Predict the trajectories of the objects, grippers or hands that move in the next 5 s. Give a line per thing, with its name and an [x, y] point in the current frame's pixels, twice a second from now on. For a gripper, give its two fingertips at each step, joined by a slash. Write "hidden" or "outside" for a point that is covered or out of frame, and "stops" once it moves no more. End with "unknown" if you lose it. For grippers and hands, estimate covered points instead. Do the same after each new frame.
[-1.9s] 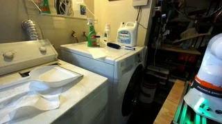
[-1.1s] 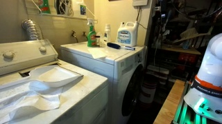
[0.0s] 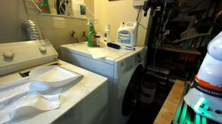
gripper: [151, 15]/[146, 16] [151, 15]/[145, 16] [151, 16]/[144, 17] [148, 16]/[141, 17] [145, 18]/[137, 18] [143, 19]/[136, 18] [141, 20]/[136, 20] [140, 20]/[136, 20] stops

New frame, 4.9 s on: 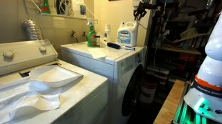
gripper: [139, 20]/[135, 20] [138, 21]/[135, 21] [137, 21]/[137, 21] [138, 17]/[138, 17] [139, 12]/[139, 12] [140, 15]/[136, 15] [140, 19]/[135, 19] [140, 20]/[136, 21] [139, 20]/[137, 21] [138, 21]/[138, 21] [138, 16]/[138, 16]

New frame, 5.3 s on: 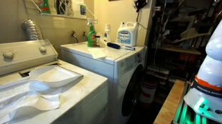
small white bottle cap: [138, 23] [145, 52] [138, 109] hidden hidden hidden hidden hidden hidden hidden hidden
gripper: [137, 12]/[137, 12] [134, 8]/[134, 8] [127, 10]/[127, 10] [120, 18]/[120, 18] [117, 26]/[117, 26] [113, 25]/[112, 25] [111, 25]/[111, 25] [103, 33]/[103, 33] [99, 43]/[99, 43] [99, 49]/[98, 49] [104, 46]/[101, 48]

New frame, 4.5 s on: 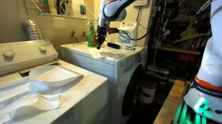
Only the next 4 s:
gripper: [99, 49]/[98, 49] [104, 47]/[101, 48] [105, 45]/[100, 48] [106, 50]/[101, 53] [108, 48]/[101, 51] [110, 49]/[101, 51] [109, 46]/[100, 47] [109, 35]/[101, 36] [115, 26]/[109, 26]

